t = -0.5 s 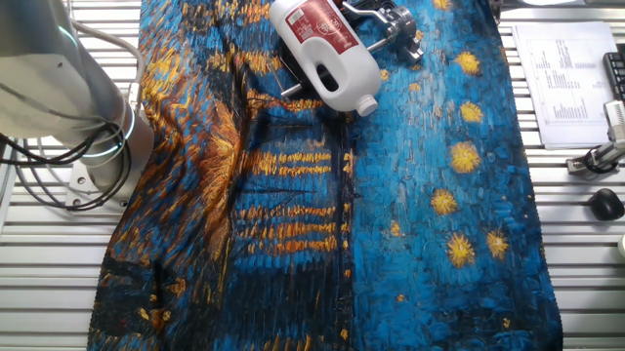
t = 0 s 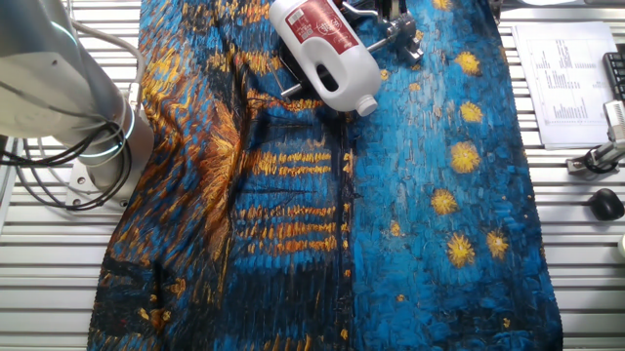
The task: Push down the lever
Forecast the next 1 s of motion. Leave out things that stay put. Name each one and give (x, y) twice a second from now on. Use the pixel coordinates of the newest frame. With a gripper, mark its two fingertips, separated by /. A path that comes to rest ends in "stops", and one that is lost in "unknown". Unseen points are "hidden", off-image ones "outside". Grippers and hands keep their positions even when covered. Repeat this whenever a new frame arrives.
gripper: (382, 18)/(382, 18) (384, 46)/(384, 46) (386, 47)/(386, 47)

